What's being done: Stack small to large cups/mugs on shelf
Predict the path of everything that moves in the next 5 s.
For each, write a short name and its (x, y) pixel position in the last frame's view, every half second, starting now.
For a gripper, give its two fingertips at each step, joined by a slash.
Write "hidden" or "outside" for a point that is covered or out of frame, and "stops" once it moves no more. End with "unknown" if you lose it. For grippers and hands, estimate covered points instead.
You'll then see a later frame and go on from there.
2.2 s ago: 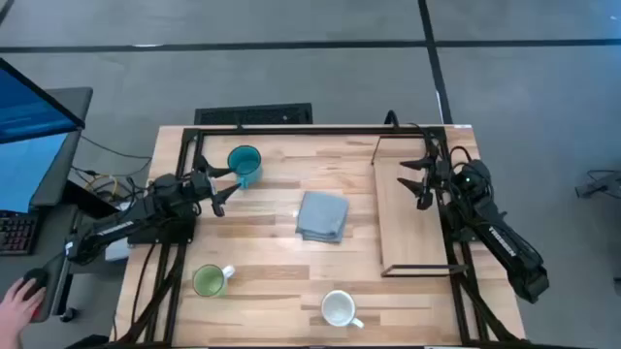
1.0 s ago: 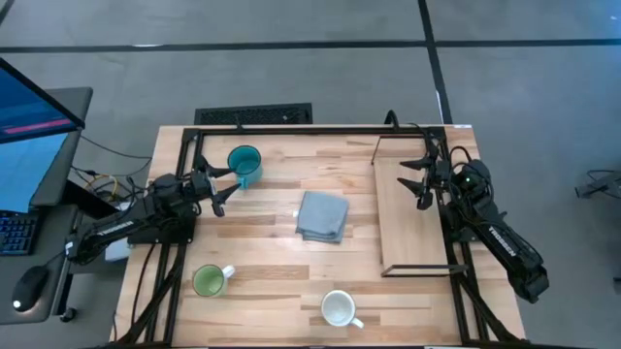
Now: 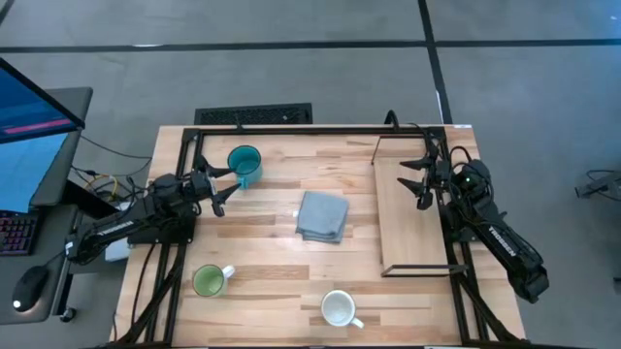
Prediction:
robot's right gripper: (398, 178)/(400, 163) (398, 178)/(400, 163) (398, 178)/(400, 163) (398, 178)/(400, 163) (398, 178)/(400, 163) (398, 178)/(400, 163) (398, 178)/(400, 163) (399, 171)/(403, 157) (416, 152)/(423, 138) (418, 150)/(425, 136) (419, 134)/(426, 121)

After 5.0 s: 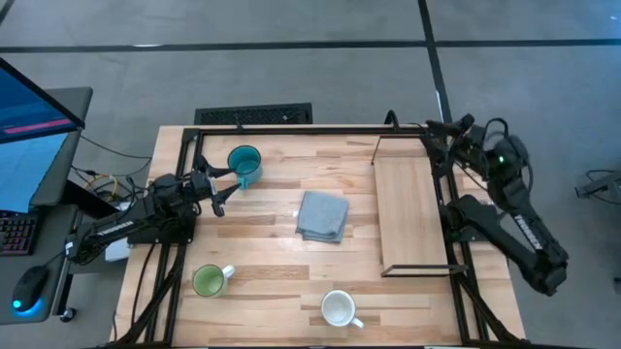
robot's left gripper: (237, 170)/(242, 184) (237, 170)/(242, 184) (237, 170)/(242, 184) (237, 171)/(242, 184) (237, 171)/(242, 184) (237, 171)/(242, 184) (230, 164)/(235, 178) (231, 150)/(237, 163) (257, 162)/(259, 177) (267, 166)/(268, 181) (267, 168)/(268, 183)
robot's right gripper: (419, 134)/(426, 121) (393, 166)/(396, 154) (370, 191)/(372, 175) (361, 190)/(364, 175) (363, 182)/(367, 168) (359, 183)/(363, 169) (358, 183)/(362, 169) (358, 182)/(362, 167) (359, 178)/(364, 164) (358, 195)/(358, 178) (356, 233)/(354, 215)

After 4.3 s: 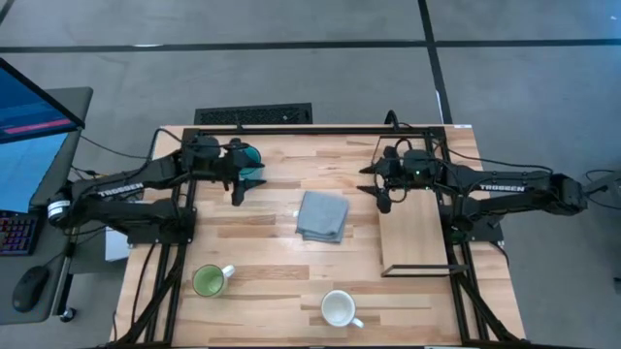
robot's right gripper: (356, 187)/(359, 172) (360, 215)/(358, 197) (351, 264)/(349, 247) (333, 300)/(334, 282) (332, 303)/(334, 285) (332, 302)/(333, 284) (332, 302)/(333, 284) (337, 298)/(341, 281) (340, 302)/(344, 285) (340, 297)/(342, 289) (341, 291)/(341, 291)

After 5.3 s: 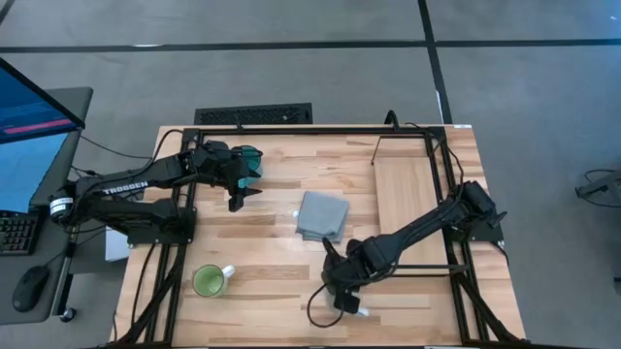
white and light blue mug: (343, 299) (344, 261) (345, 223) (369, 173) (382, 151) (402, 167) (419, 183) (422, 190) (417, 181) (414, 177) (410, 174)
robot's left gripper: (261, 177)/(262, 190) (261, 177)/(261, 191) (261, 177)/(261, 191) (261, 177)/(262, 191) (261, 177)/(262, 191) (262, 176)/(263, 190) (266, 171)/(267, 185) stops
robot's right gripper: (345, 281)/(345, 281) (345, 241)/(345, 241) (355, 205)/(355, 204) (381, 155)/(381, 155) (397, 135)/(397, 135) (418, 135)/(418, 135) (427, 173)/(427, 172) (426, 178)/(427, 178) (414, 167)/(414, 167) (408, 160)/(408, 160) (406, 158)/(406, 157)

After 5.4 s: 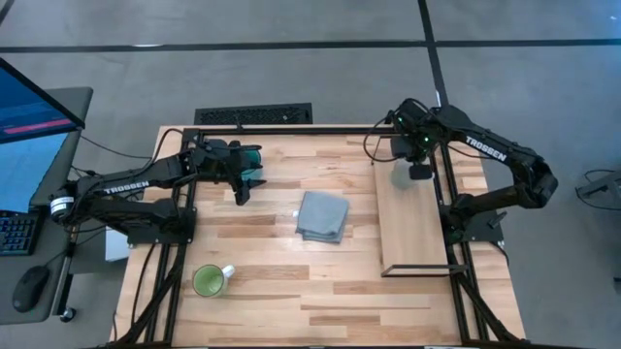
robot's right gripper: (406, 157)/(406, 157) (404, 157)/(403, 155) (403, 156)/(402, 152) (399, 161)/(398, 157) (398, 161)/(397, 157) (398, 161)/(397, 157) (398, 161)/(397, 157) (399, 165)/(396, 153) (399, 164)/(395, 150) (399, 153)/(398, 137) (386, 151)/(386, 133)

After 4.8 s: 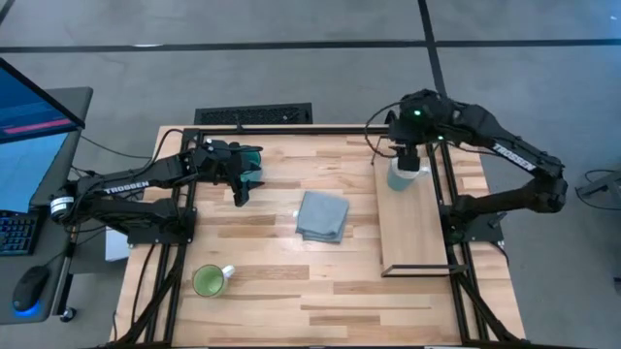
robot's left gripper: (261, 169)/(264, 182) (267, 169)/(268, 183) (270, 177)/(268, 192) (272, 176)/(270, 192) (261, 176)/(261, 191) (236, 199)/(238, 214) (206, 230)/(216, 238) (197, 268)/(211, 275) (193, 288)/(208, 292) (189, 284)/(205, 285) (189, 281)/(205, 283)
robot's right gripper: (388, 147)/(390, 130) (402, 160)/(402, 139) (401, 190)/(399, 171) (395, 204)/(392, 185) (391, 206)/(389, 187) (390, 197)/(390, 179) (390, 195)/(391, 177) (389, 199)/(389, 181) (390, 204)/(389, 187) stops

